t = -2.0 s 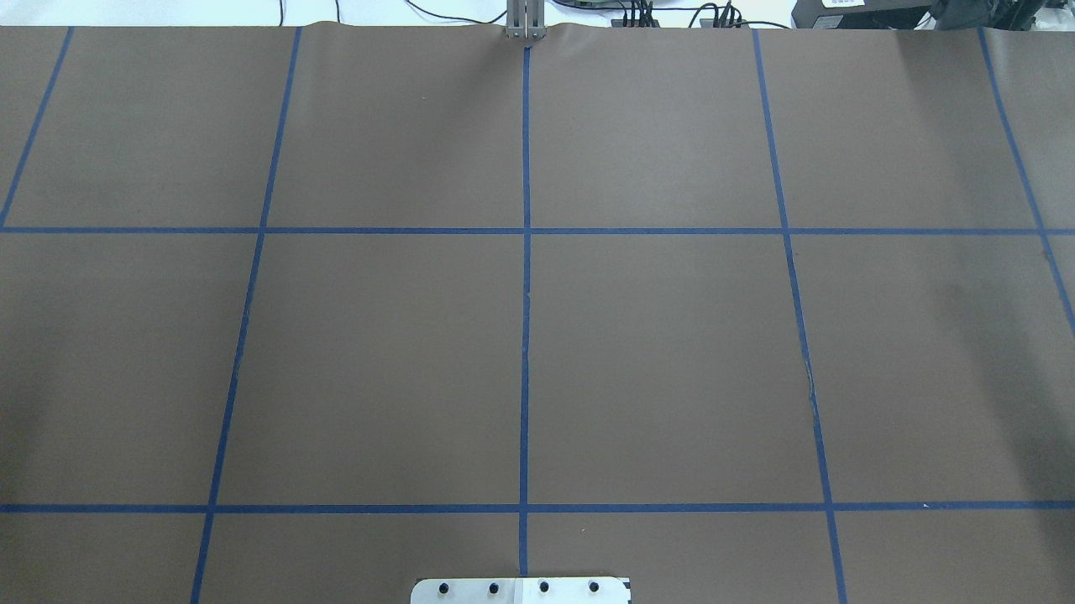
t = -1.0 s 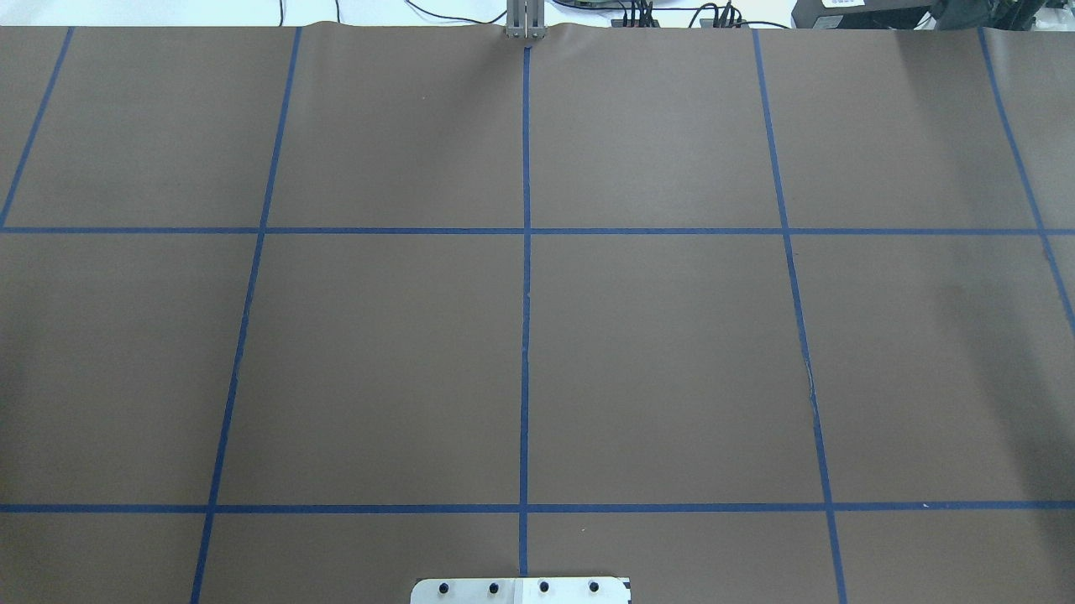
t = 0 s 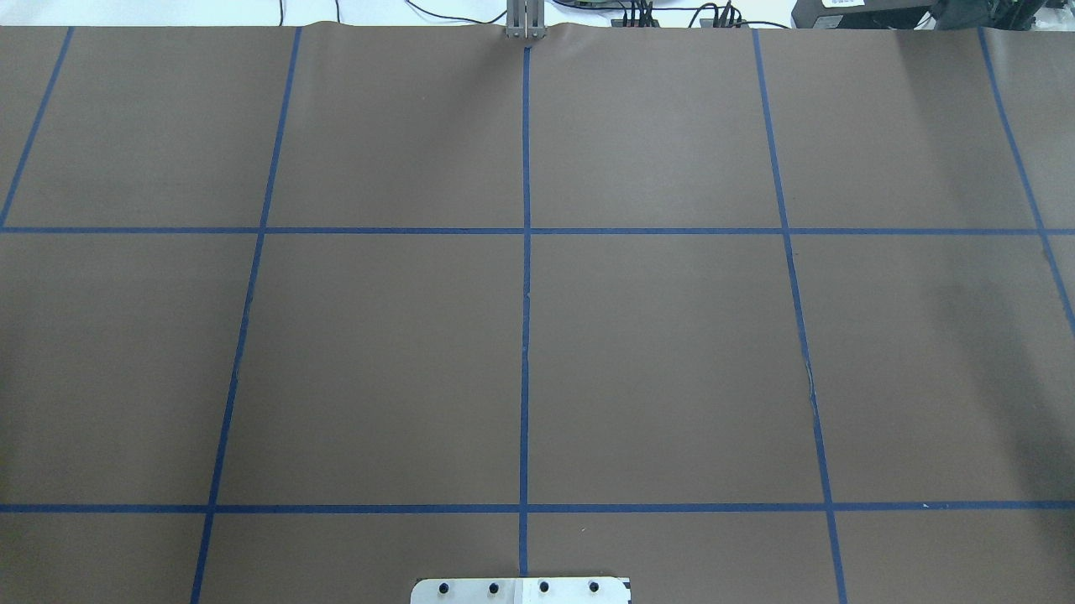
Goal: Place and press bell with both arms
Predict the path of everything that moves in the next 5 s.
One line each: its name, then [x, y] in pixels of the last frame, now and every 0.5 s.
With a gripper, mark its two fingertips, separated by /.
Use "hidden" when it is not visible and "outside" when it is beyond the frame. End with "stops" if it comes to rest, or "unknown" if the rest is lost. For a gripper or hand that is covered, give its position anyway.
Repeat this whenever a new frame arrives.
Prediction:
light blue bell: hidden hidden hidden hidden hidden hidden hidden hidden hidden [174, 304] [387, 297]
robot's left gripper: outside outside outside outside outside outside outside outside outside [151, 289]/[202, 285] [367, 297]/[416, 293]

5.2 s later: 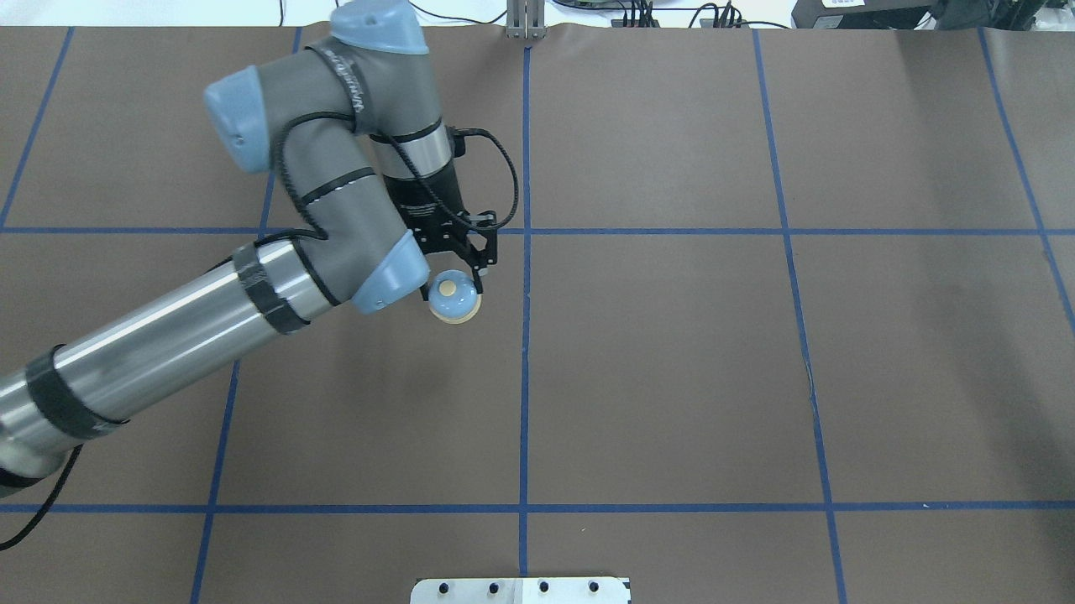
light blue bell: [454, 297] [511, 310] [523, 324] stops
robot's left gripper: [421, 296]/[468, 290] [490, 307]/[533, 303] [500, 320]/[542, 316] [505, 324]/[547, 321] [499, 309]/[554, 304] [438, 259]/[503, 250] [266, 251]/[332, 244] [124, 255]/[190, 256] [72, 265]/[139, 268] stops
robot's right gripper: outside outside outside outside outside [960, 207]/[1024, 206] [756, 227]/[817, 233] [600, 302]/[614, 303] [536, 320]/[536, 320] [526, 320]/[526, 320] [525, 311]/[525, 311]

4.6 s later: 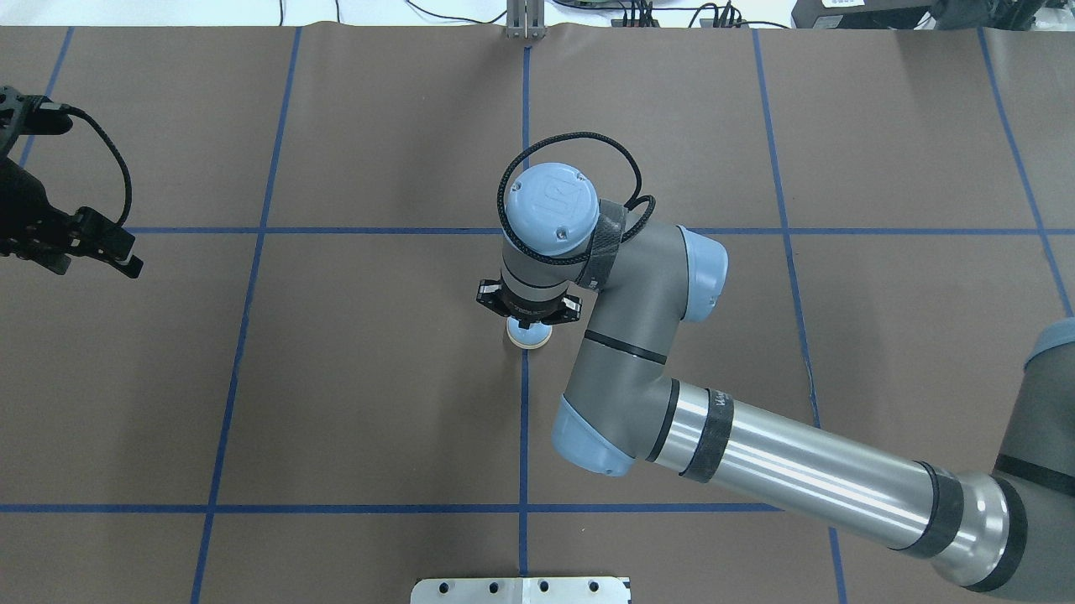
robot's left gripper: [69, 267]/[136, 271] [66, 268]/[134, 272] [65, 270]/[134, 273] [45, 270]/[112, 277] outside outside outside outside outside stops
robot's right gripper: [524, 318]/[524, 318] [527, 312]/[527, 312] [527, 305]/[527, 305] [627, 265]/[627, 265] [825, 233]/[841, 234] [1067, 235]/outside outside outside stops

